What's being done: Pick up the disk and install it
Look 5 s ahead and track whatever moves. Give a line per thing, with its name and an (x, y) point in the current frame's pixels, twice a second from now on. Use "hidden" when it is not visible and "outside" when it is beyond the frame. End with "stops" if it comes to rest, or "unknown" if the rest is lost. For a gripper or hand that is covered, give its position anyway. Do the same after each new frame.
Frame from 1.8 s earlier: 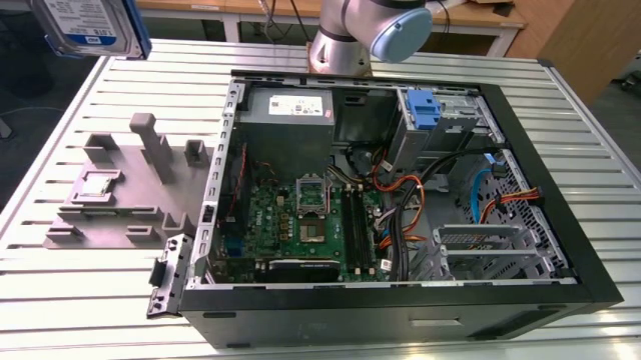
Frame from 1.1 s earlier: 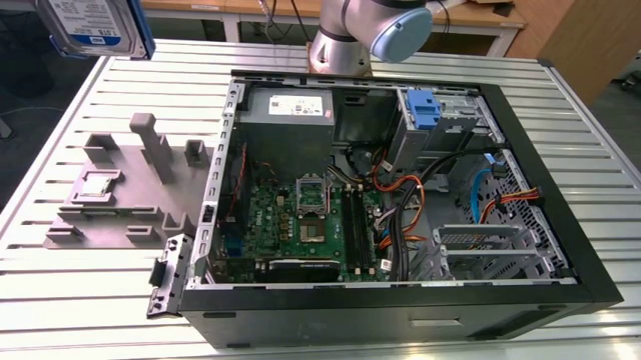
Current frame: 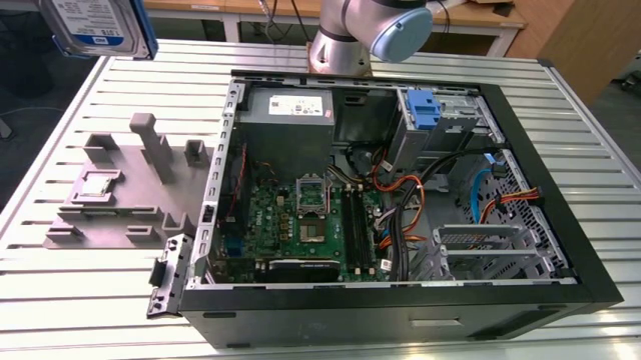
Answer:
hard disk in blue caddy: (93, 10) (94, 10) (96, 10) (97, 10) (99, 10) (100, 10) (102, 10) stops

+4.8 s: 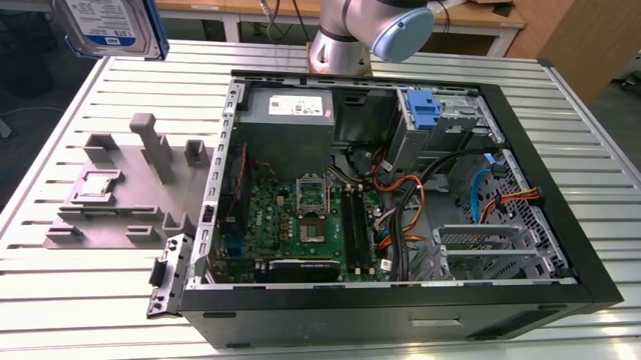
hard disk in blue caddy: (106, 10) (107, 10) (108, 10) (109, 10) (111, 10) (112, 10) (114, 10) (117, 10) (120, 11) (125, 11) (129, 11)

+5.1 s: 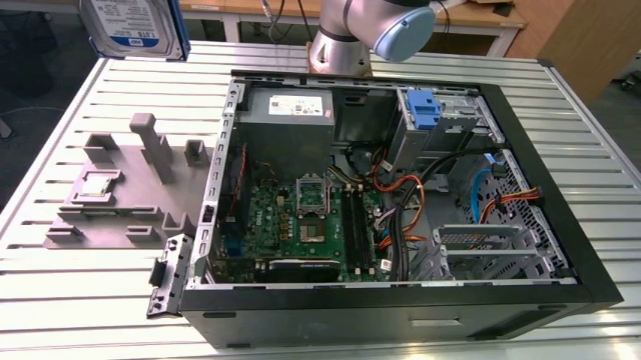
hard disk in blue caddy: (129, 11) (132, 11) (133, 11) (136, 11) (139, 11) (140, 11) (142, 11) (145, 12) stops

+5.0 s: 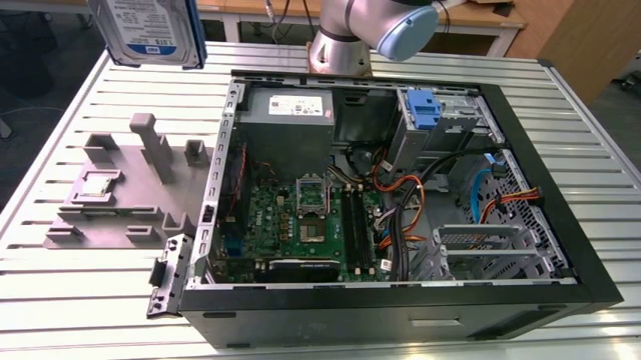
hard disk in blue caddy: (147, 16) (153, 16) (158, 16) (163, 16) (167, 17) (171, 17) (174, 17) (176, 17) stops

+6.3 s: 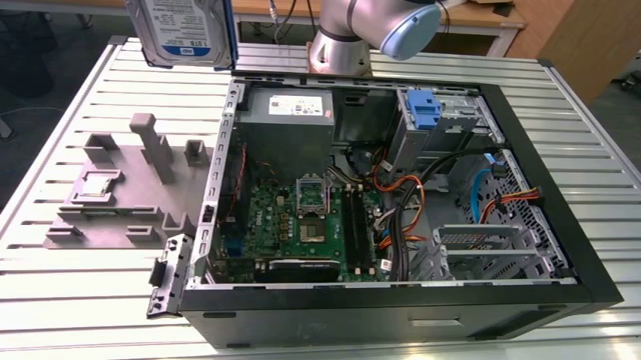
hard disk in blue caddy: (181, 17) (182, 17) (183, 17) (184, 17) (190, 17) (193, 17) (195, 17) (196, 17) (199, 17) (204, 17) (206, 17)

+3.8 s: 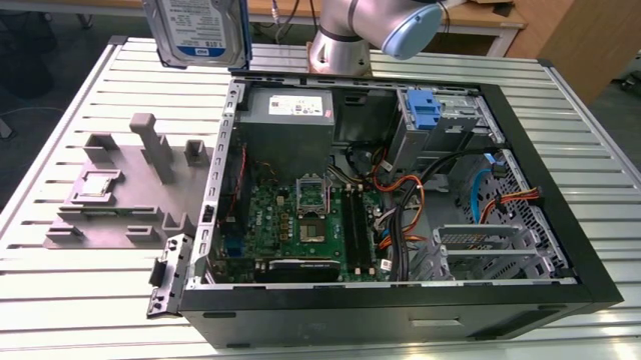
hard disk in blue caddy: (197, 17) (202, 17) (206, 17) (206, 17) (206, 18) (209, 18) (213, 18) (220, 18) (229, 18) (236, 19) (242, 19)

